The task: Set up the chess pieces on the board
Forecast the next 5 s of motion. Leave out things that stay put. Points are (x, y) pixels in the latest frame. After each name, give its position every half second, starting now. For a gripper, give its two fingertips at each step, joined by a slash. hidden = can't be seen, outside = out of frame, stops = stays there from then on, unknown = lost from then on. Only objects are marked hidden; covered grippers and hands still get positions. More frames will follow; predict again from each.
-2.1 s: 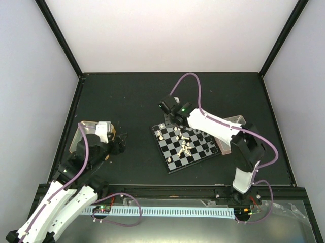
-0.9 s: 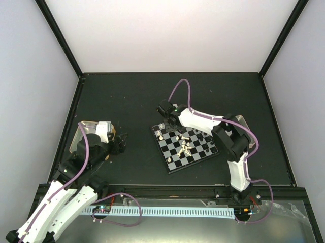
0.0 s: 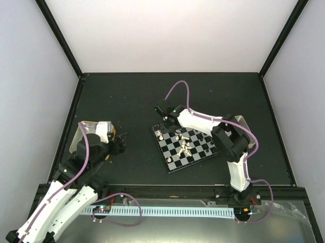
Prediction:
white pawn: (177, 137) (177, 137) (177, 137) (177, 137) (177, 137) hidden (163, 145) (161, 146) hidden hidden hidden
right gripper: (168, 130)/(171, 129) (162, 131)/(165, 130) (165, 130)/(170, 129) (173, 134)/(178, 133) (175, 137)/(179, 136) (171, 137)/(175, 136) (164, 136)/(168, 135) (163, 142)/(168, 140) (162, 145)/(167, 144) (161, 146)/(165, 145) (160, 147)/(164, 146)

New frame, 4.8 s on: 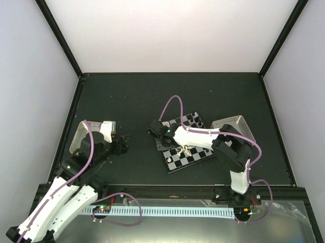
left gripper: (132, 135)/(129, 141) (135, 136)/(133, 142) (148, 141)/(144, 146) (161, 142)/(159, 147) (163, 141)/(162, 145) (162, 141)/(162, 144) (162, 141)/(162, 143) (164, 138)/(163, 141) (167, 134)/(165, 137) stops
right gripper: (160, 147)/(164, 146) (160, 147)/(164, 145) (161, 141)/(162, 144) (162, 140)/(162, 143) (162, 140)/(162, 143) (162, 140)/(162, 144) (162, 139)/(162, 145) (170, 137)/(171, 144) (189, 134)/(190, 142) (198, 133)/(199, 142) (199, 134)/(200, 142)

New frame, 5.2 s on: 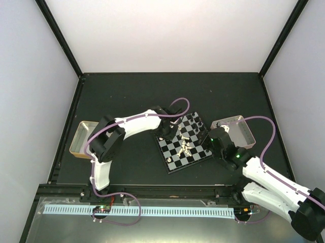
white rook: (180, 128) (180, 128) (180, 128) hidden hidden hidden hidden hidden hidden hidden (155, 127)
left gripper: (169, 135)/(167, 138) (169, 134)/(166, 138) (167, 130)/(163, 134) (153, 130)/(149, 135) (136, 132)/(133, 139) (125, 134)/(122, 141) stops
right gripper: (199, 134)/(200, 142) (198, 134)/(199, 142) (193, 131)/(194, 140) (186, 129)/(188, 135) (181, 129)/(184, 131) (172, 127)/(175, 126) (153, 122)/(157, 121) (153, 127)/(157, 126) (153, 128)/(157, 127) (154, 127)/(160, 126) (170, 130)/(176, 128)

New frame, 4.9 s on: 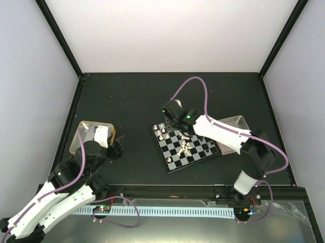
right gripper: (168, 127)/(174, 126) (171, 137)/(176, 136) (166, 138)/(171, 136) (168, 137)/(173, 135) (177, 140)/(182, 138) (180, 143)/(185, 141) (181, 144)/(186, 142) (182, 144)/(185, 142) (177, 143)/(180, 142) (168, 141)/(171, 140) (166, 142)/(170, 141)

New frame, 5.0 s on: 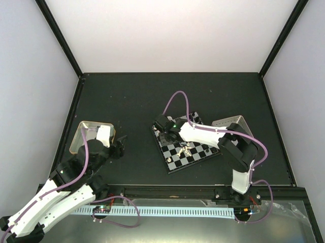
tall white chess piece: (180, 152) (180, 152) hidden hidden hidden (174, 139) (171, 143) (167, 147) (165, 147) (160, 140) hidden
left gripper: (127, 135)/(124, 142) (128, 136)/(125, 142) (129, 136)/(126, 142) (130, 137)/(127, 143) (135, 138)/(132, 144) (144, 139)/(141, 145) (153, 141)/(151, 146) (163, 143)/(162, 147) (165, 142)/(164, 146) (161, 137)/(160, 141) (164, 141)/(163, 145)
right gripper: (167, 142)/(170, 141) (166, 142)/(171, 140) (171, 147)/(176, 145) (177, 153)/(181, 150) (176, 150)/(180, 147) (174, 143)/(177, 141) (170, 146)/(173, 144) (167, 150)/(169, 147) (170, 151)/(176, 145) (191, 139)/(193, 149) (201, 135)/(202, 144)

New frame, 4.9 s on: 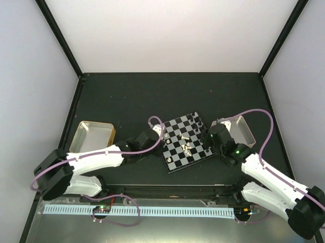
left gripper: (165, 141)/(164, 145) (164, 140)/(163, 144) (164, 140)/(163, 144) (162, 140)/(164, 144) (160, 131)/(159, 140) (138, 129)/(145, 136) (121, 128)/(133, 133) (121, 128)/(133, 133) (120, 128)/(131, 133) (117, 128)/(129, 132) (116, 128)/(128, 132)
right gripper: (201, 135)/(202, 144) (201, 134)/(202, 143) (201, 134)/(202, 143) (200, 134)/(201, 143) (198, 134)/(199, 143) (190, 136)/(191, 139) (182, 138)/(184, 135) (179, 136)/(181, 133) (177, 133)/(179, 130) (168, 135)/(170, 132) (162, 140)/(165, 137)

